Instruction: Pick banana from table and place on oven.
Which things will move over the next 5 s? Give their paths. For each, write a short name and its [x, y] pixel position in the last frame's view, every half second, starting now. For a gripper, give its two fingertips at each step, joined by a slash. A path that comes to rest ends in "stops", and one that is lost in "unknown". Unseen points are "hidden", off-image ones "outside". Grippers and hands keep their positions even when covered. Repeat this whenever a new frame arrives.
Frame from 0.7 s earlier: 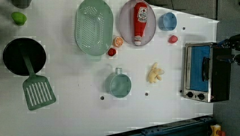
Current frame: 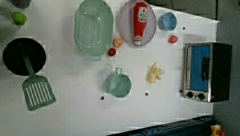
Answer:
yellow plush peeled banana: [155, 73] [155, 73] [155, 73] [155, 73] [155, 73] [156, 75] [157, 77] [179, 74] [226, 65] [229, 70] [227, 79]
black robot gripper: outside outside outside [160, 64]/[168, 76] [153, 69]/[161, 80] [153, 72]/[160, 81] [156, 74]/[161, 80] [179, 72]/[183, 77] [228, 63]/[231, 69] [231, 67]/[235, 72] [228, 76]/[232, 80]

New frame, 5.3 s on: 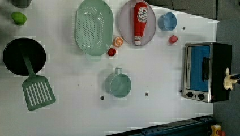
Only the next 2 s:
yellow plush peeled banana: [230, 80] [224, 71] stops
black robot gripper: [230, 77]/[234, 82] [234, 71]/[239, 84] [236, 65]/[239, 78] outside outside

